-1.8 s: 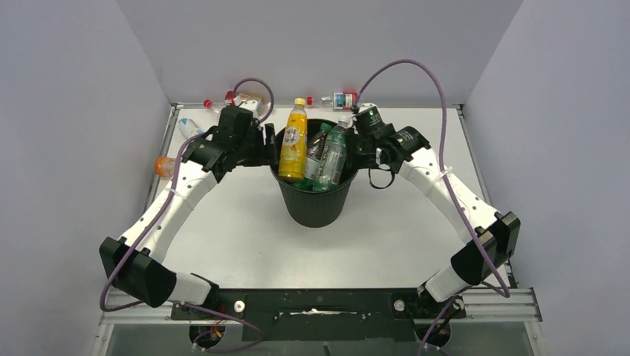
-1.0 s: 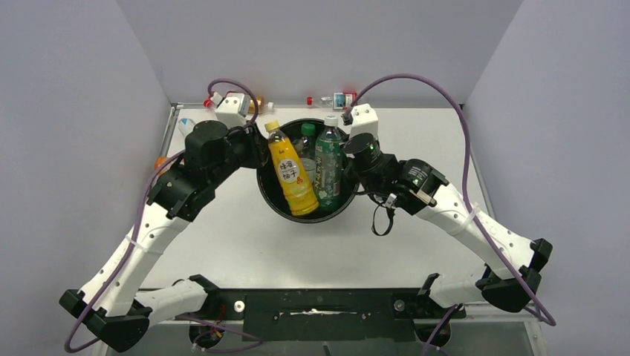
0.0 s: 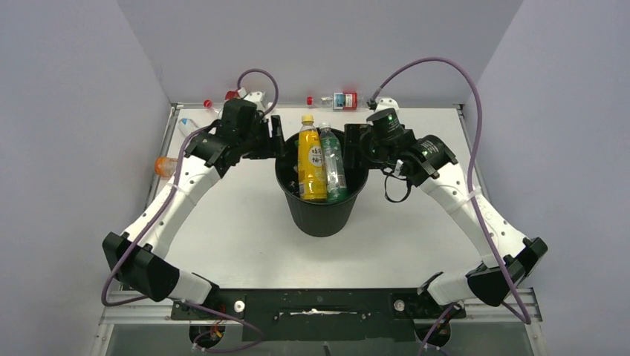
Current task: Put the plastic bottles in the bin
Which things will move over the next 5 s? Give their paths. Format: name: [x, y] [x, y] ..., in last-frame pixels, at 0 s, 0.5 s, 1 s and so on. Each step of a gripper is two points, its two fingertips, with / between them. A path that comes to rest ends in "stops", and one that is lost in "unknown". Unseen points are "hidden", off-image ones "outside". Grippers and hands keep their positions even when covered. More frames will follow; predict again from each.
black bin: [321, 182] [319, 182] [331, 182] [332, 186] [325, 191] [327, 189] [346, 177] stops
yellow bottle: [311, 160] [313, 162] [331, 163] [333, 168] [324, 177] [326, 175] [346, 159] stops
green-label bottle with white cap: [333, 163] [332, 161] [344, 159] [346, 164] [334, 166] [336, 165] [360, 154] stops
clear bottle with green cap: [304, 173] [304, 170] [317, 171] [316, 177] [309, 186] [311, 184] [332, 166] stops
orange bottle: [187, 169] [187, 169] [187, 169] [187, 169] [187, 169] [187, 169] [187, 169] [187, 169] [187, 168] [191, 168] [212, 144]
robot's left gripper: [267, 150]/[286, 149] [215, 141]/[239, 135] [198, 150]/[220, 140] [199, 155]/[221, 145] [188, 161]/[210, 150] [173, 167]/[194, 154] [176, 178]/[196, 164] [175, 175]/[190, 157] [188, 179]/[200, 160] [199, 180]/[206, 170] [219, 165]/[230, 157]
robot's right gripper: [345, 158]/[376, 157] [332, 168]/[364, 162] [353, 163]/[372, 161] [344, 162]/[366, 158] [347, 158]/[371, 153] [361, 167]/[365, 166] [382, 159]/[391, 159] [379, 153]/[413, 152] [378, 154]/[411, 153] [378, 160]/[411, 159] [380, 167]/[413, 167]

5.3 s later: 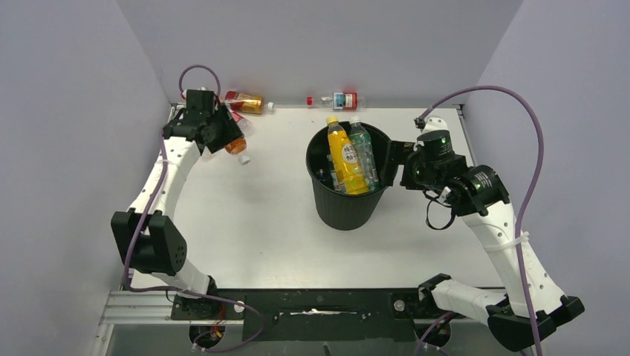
orange bottle: [225, 128] [280, 97] [308, 118] [317, 135] [321, 147] [324, 157] stops
robot's left gripper: [229, 143]/[241, 135] [280, 112]/[294, 107] [317, 125]/[333, 125] [312, 144]/[328, 145] [305, 140]/[335, 143] [265, 119]/[297, 116] [217, 123]/[245, 113] [189, 134]/[214, 121] [185, 134]/[207, 121] [187, 145]/[207, 132] [188, 154]/[204, 144]
robot's right gripper: [383, 173]/[415, 175] [383, 174]/[415, 177] [383, 174]/[416, 177] [383, 174]/[415, 178] [383, 175]/[415, 178] [382, 177]/[414, 180] [387, 186]/[418, 190] [386, 195]/[416, 198] stops

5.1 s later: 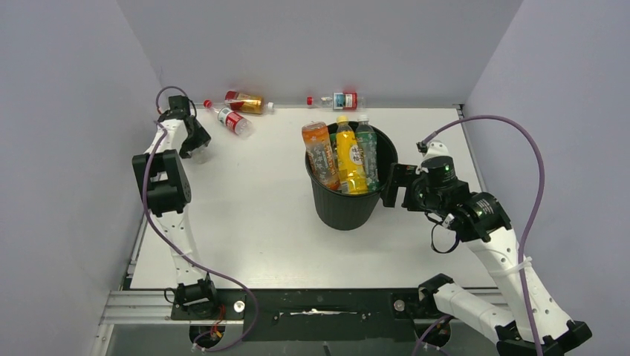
yellow bottle: [349, 157] [349, 157] [349, 157] [349, 157] [349, 157] [349, 157] [349, 157] [349, 157] [340, 154] stops
clear bottle with blue and white label: [193, 140] [208, 133] [232, 115] [262, 74] [356, 88] [385, 110] [389, 129] [388, 137] [375, 139] [369, 141] [366, 143]
robot's left gripper: [191, 156]/[204, 147] [200, 163]/[214, 154] [229, 137]/[245, 130] [243, 95]/[259, 88] [345, 118]/[362, 117] [375, 146]/[394, 145] [372, 156]/[391, 155] [373, 160]/[391, 160] [359, 168]/[387, 168] [357, 171]/[386, 173] [353, 174]/[382, 177]
robot's right gripper: [382, 194]/[413, 195] [384, 189]/[415, 191] [386, 183]/[417, 185] [385, 177]/[416, 181] [404, 161]/[437, 172] [415, 142]/[450, 155] [412, 122]/[437, 131] [388, 129]/[414, 134] [383, 135]/[405, 138] [375, 135]/[399, 136] [369, 135]/[396, 137]

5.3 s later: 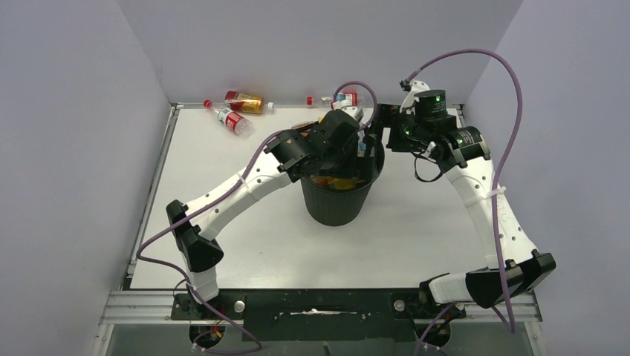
clear bottle with blue and white label: [364, 144] [356, 143] [353, 142] stops
robot's left gripper: [345, 172]/[375, 175] [331, 168]/[361, 171] [277, 142]/[306, 137] [276, 148]/[305, 143] [276, 148]/[304, 143] [274, 149]/[302, 145] [247, 135]/[276, 127] [220, 132]/[243, 119] [223, 126]/[242, 111] [228, 139]/[243, 126] [229, 155]/[240, 146]
robot's right gripper: [365, 139]/[391, 141] [367, 142]/[393, 144] [350, 148]/[370, 145] [354, 159]/[369, 157] [354, 151]/[373, 148] [355, 159]/[367, 157] [354, 149]/[385, 145] [364, 158]/[397, 154] [375, 162]/[406, 161] [371, 167]/[401, 165] [376, 167]/[406, 165]

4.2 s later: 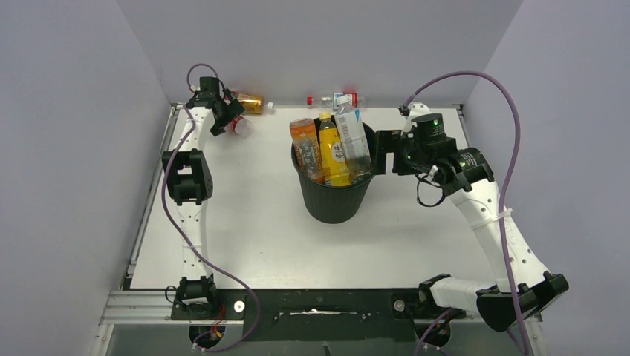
clear bottle with blue and white label: [352, 138] [352, 138] [352, 138] [352, 138] [352, 138] [354, 138] [357, 136] [365, 137] stops
red-label water bottle with red cap: [229, 118] [227, 123] [237, 117] [247, 101] [293, 108] [332, 129] [336, 136] [341, 141] [341, 142] [344, 139] [347, 140]
robot's left gripper: [225, 130]/[243, 115] [230, 143]/[241, 134] [235, 147]/[248, 139] [248, 133]/[265, 127] [289, 143]/[305, 141] [327, 164]/[343, 165] [326, 167]/[344, 166] [318, 169]/[345, 169] [308, 170]/[335, 170] [320, 173]/[341, 173] [326, 173]/[347, 174]
robot's right gripper: [373, 164]/[403, 161] [373, 167]/[402, 164] [379, 169]/[409, 168] [381, 172]/[410, 173] [379, 170]/[407, 171] [378, 170]/[406, 172] [379, 171]/[406, 173] [377, 173]/[404, 175] [373, 174]/[400, 175] [350, 150]/[374, 150] [337, 151]/[356, 151]

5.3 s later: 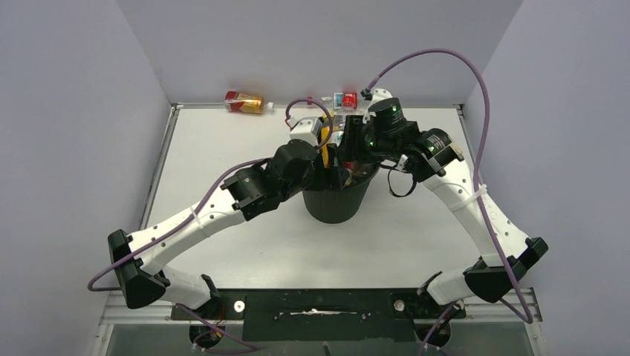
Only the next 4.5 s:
gold and red bottle: [248, 103] [248, 103] [248, 103] [248, 103] [248, 103] [248, 103] [248, 103] [248, 103] [250, 103] [262, 104]
robot's left gripper: [325, 174]/[347, 174] [317, 177]/[340, 177] [319, 177]/[339, 177] [319, 175]/[339, 175] [310, 165]/[331, 165] [226, 125]/[251, 112] [228, 109]/[246, 95] [212, 96]/[231, 87] [225, 104]/[243, 98] [238, 108]/[252, 106]
robot's right gripper: [338, 153]/[352, 152] [344, 153]/[355, 153] [349, 154]/[361, 154] [346, 159]/[372, 157] [353, 154]/[383, 152] [375, 143]/[406, 146] [388, 150]/[418, 155] [393, 157]/[420, 163] stops

